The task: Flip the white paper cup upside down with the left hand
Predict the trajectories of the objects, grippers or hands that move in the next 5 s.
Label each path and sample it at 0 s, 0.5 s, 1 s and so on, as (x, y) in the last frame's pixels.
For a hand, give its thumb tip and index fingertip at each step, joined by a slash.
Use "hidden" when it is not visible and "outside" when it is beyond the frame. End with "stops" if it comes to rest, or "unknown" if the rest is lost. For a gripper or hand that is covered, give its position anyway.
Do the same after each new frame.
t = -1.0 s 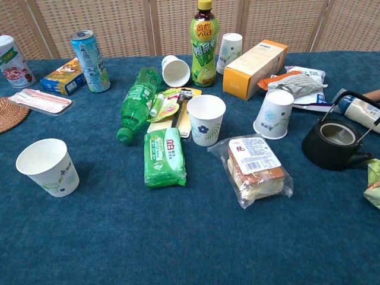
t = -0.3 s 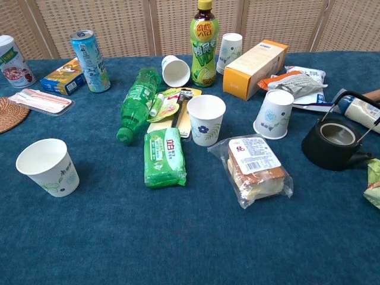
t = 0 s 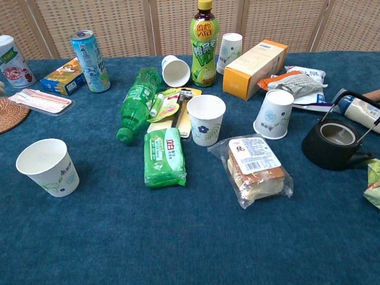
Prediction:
white paper cup: (49, 167) (49, 167) (49, 167) (38, 169) (14, 161) (4, 160) (25, 152) (45, 147) (45, 143) (45, 143) (39, 143)
left robot hand: outside (18, 188)/(64, 125) (45, 185)/(83, 123) (39, 182)/(73, 133) (16, 169)/(46, 129) (4, 169)/(28, 133) (17, 164)/(54, 125) (17, 156)/(56, 104) (20, 161)/(50, 112) (29, 164)/(51, 117) (32, 163)/(52, 120)

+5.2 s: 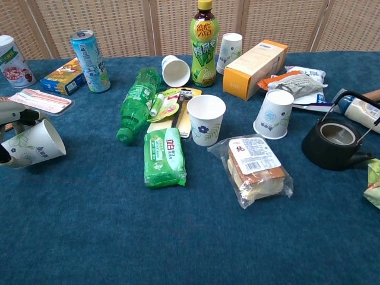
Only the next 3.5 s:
white paper cup: (36, 144) (6, 136) (0, 143) (16, 143) (32, 138) (36, 138) stops
left robot hand: (30, 162)/(50, 121) (5, 151)/(22, 112) (0, 154)/(20, 122) (5, 151)/(35, 126) (13, 138)/(52, 114) (4, 106)/(45, 82) outside outside

